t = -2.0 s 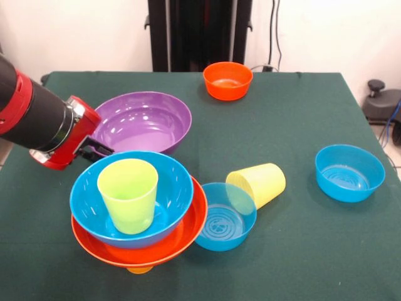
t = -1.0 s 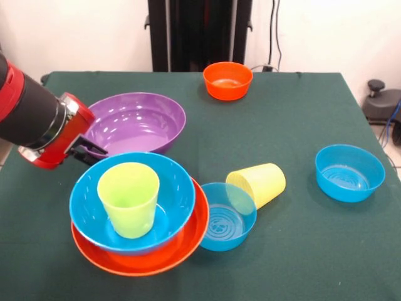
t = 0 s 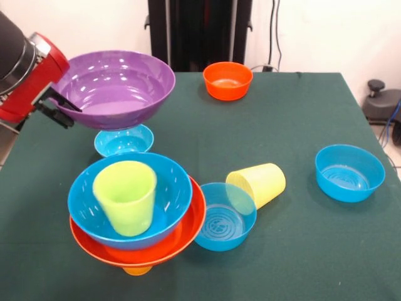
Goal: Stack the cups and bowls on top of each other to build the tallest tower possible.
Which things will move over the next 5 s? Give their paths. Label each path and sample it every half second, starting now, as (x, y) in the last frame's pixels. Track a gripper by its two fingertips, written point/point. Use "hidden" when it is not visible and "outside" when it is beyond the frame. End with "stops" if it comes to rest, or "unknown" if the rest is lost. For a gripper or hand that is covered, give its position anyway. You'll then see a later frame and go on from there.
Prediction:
large purple bowl: (113, 90) (106, 78) (88, 80) (73, 107) (82, 127) (122, 125) (143, 137) (155, 155) (152, 160) (138, 155) (126, 150)
gripper: (80, 121)/(80, 121) (76, 110)/(76, 110) (50, 110)/(50, 110) (30, 136)/(30, 136) (47, 156)/(47, 156) (89, 161)/(89, 161) (114, 176)/(114, 176) (121, 192)/(121, 192) (117, 198)/(117, 198) (104, 193)/(104, 193) (92, 188)/(92, 188)

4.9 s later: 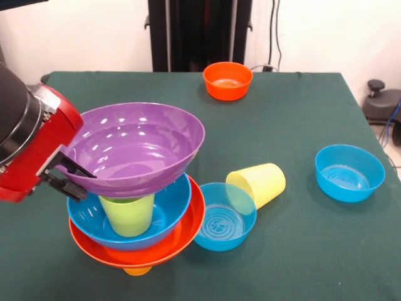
large purple bowl: (129, 150) (116, 149) (115, 149) (120, 145) (127, 142) (130, 142) (129, 143) (129, 143) (128, 143) (126, 147) (121, 144)
gripper: (94, 188)/(94, 188) (82, 187)/(82, 187) (80, 188)/(80, 188) (87, 183)/(87, 183) (97, 182)/(97, 182) (102, 183)/(102, 183) (101, 183)/(101, 183) (100, 184)/(100, 184) (99, 184)/(99, 184) (91, 186)/(91, 186) (94, 179)/(85, 192)

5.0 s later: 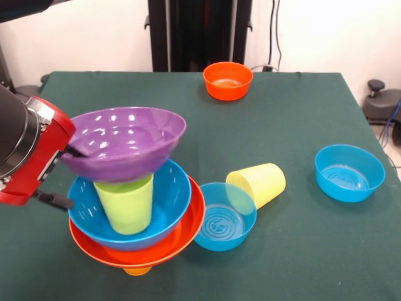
large purple bowl: (121, 144) (76, 157) (73, 160) (69, 160) (68, 160) (69, 163) (79, 161) (84, 151) (69, 145) (58, 153) (30, 167)
light green cup: (125, 195) (130, 182) (136, 187) (139, 189) (140, 189) (139, 189) (142, 189) (143, 186) (143, 188) (136, 189) (113, 179)
large blue bowl: (129, 201) (129, 201) (129, 202) (129, 202) (129, 202) (129, 202) (131, 201) (132, 198) (127, 198) (119, 198) (98, 193)
large red-orange bowl: (137, 218) (137, 218) (137, 218) (137, 218) (137, 218) (137, 218) (139, 217) (138, 213) (133, 217) (125, 217) (109, 208)
orange cup: (136, 245) (136, 245) (136, 245) (136, 246) (136, 246) (136, 246) (136, 245) (135, 243) (132, 243) (130, 242) (124, 237)
gripper: (97, 173)/(82, 198) (98, 170)/(79, 199) (96, 168)/(77, 198) (91, 164)/(71, 194) (95, 165)/(75, 195) (105, 177)/(86, 208) (116, 184)/(98, 216) (116, 183)/(99, 214) (103, 186)/(85, 215) (88, 187)/(69, 215) (67, 187)/(49, 215)

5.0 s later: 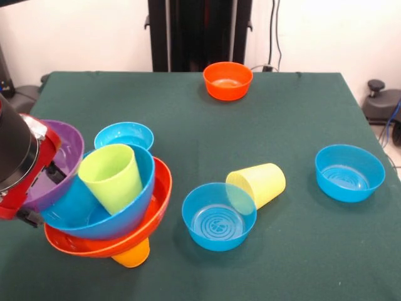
large purple bowl: (30, 167) (18, 178) (19, 178) (18, 178) (32, 180) (43, 178) (50, 172) (55, 166) (67, 162) (75, 159) (71, 158)
light green cup: (113, 179) (99, 175) (100, 175) (99, 167) (84, 176) (76, 180) (77, 177) (79, 175) (79, 176) (79, 176) (80, 173)
large blue bowl: (98, 193) (86, 189) (88, 189) (88, 183) (85, 179) (84, 177) (86, 174) (87, 172) stops
large red-orange bowl: (109, 208) (99, 203) (100, 203) (101, 195) (103, 184) (105, 180) (106, 178) (107, 176) stops
orange cup: (124, 237) (121, 235) (121, 235) (122, 229) (139, 210) (148, 202) stops
small glossy blue bowl: (124, 142) (124, 142) (124, 142) (124, 142) (125, 140) (126, 138) (128, 136) (128, 135) hidden hidden (129, 134)
gripper: (70, 187)/(52, 215) (55, 187)/(38, 215) (54, 187)/(37, 215) (54, 184)/(37, 212) (69, 175)/(55, 204) (86, 166)/(74, 196) (94, 158)/(84, 187) (98, 154)/(88, 183) (120, 147)/(110, 176) (135, 137)/(126, 167) (120, 137)/(109, 166)

